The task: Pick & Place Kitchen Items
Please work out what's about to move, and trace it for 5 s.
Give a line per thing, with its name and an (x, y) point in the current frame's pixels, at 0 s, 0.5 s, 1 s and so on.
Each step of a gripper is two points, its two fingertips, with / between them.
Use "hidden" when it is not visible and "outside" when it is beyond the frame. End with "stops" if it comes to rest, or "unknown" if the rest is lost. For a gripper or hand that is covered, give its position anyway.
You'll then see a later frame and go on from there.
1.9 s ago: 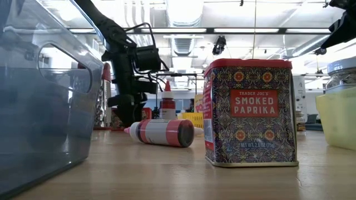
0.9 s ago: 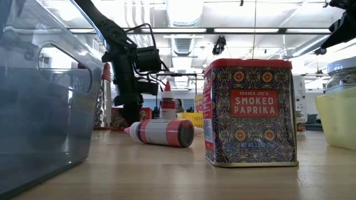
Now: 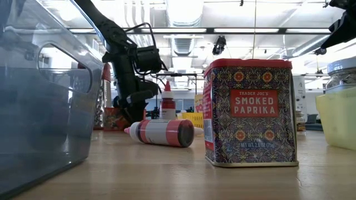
small white-grey packet: hidden (136, 118) (136, 82) (161, 41) (171, 32) (181, 24) (183, 21) (180, 24) (180, 23) (181, 21) (182, 20)
robot's left gripper: (137, 131)/(140, 131) (140, 119)/(140, 119) (135, 81)/(135, 80) (161, 45)/(162, 42) (168, 36)/(168, 33) (185, 24)/(186, 20) (184, 25)/(185, 20) (179, 29)/(180, 25) (179, 29)/(180, 25) (180, 28)/(181, 24) (182, 24)/(183, 20)
robot's right gripper: (322, 48)/(322, 48) (322, 48)/(322, 48) (322, 48)/(322, 48) (319, 46)/(319, 46) (280, 4)/(280, 4) (251, 15)/(251, 15) (230, 6)/(229, 9) (207, 7)/(203, 21) (192, 10)/(188, 29) (184, 7)/(181, 24) (184, 10)/(182, 24)

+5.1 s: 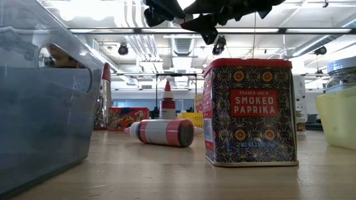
robot's left gripper: (183, 23)/(184, 19) (180, 25)/(181, 21) (180, 25)/(181, 21) (180, 25)/(181, 21) (182, 24)/(183, 20) (182, 24)/(182, 20) (181, 25)/(182, 18) (157, 26)/(157, 12) (149, 14)/(151, 0) (157, 15)/outside (160, 13)/outside
robot's right gripper: (184, 11)/(182, 24) (184, 12)/(182, 23) (183, 11)/(181, 19) (183, 12)/(181, 20) (184, 11)/(181, 21) (183, 13)/(182, 19) (184, 15)/(183, 20) (185, 15)/(183, 20) (185, 3)/(183, 9) outside outside

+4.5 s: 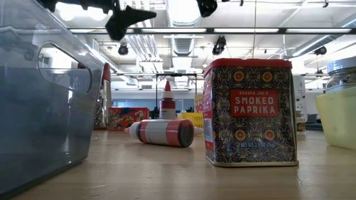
robot's left gripper: (157, 15)/outside (160, 13)/outside outside outside outside outside outside outside outside outside outside

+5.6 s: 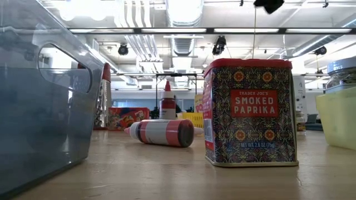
robot's right gripper: outside/(257, 3) outside outside outside outside outside outside outside stops

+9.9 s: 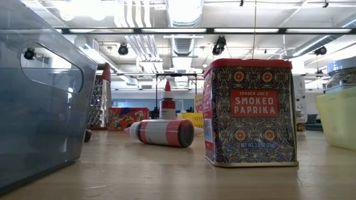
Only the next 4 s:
robot's left gripper: outside (167, 23)/(165, 19) (176, 13)/(176, 9) (141, 23)/(141, 21) (137, 35)/(137, 32) (136, 27)/(135, 24) (127, 51)/(129, 48) (131, 75)/(132, 74) (142, 93)/(142, 92)

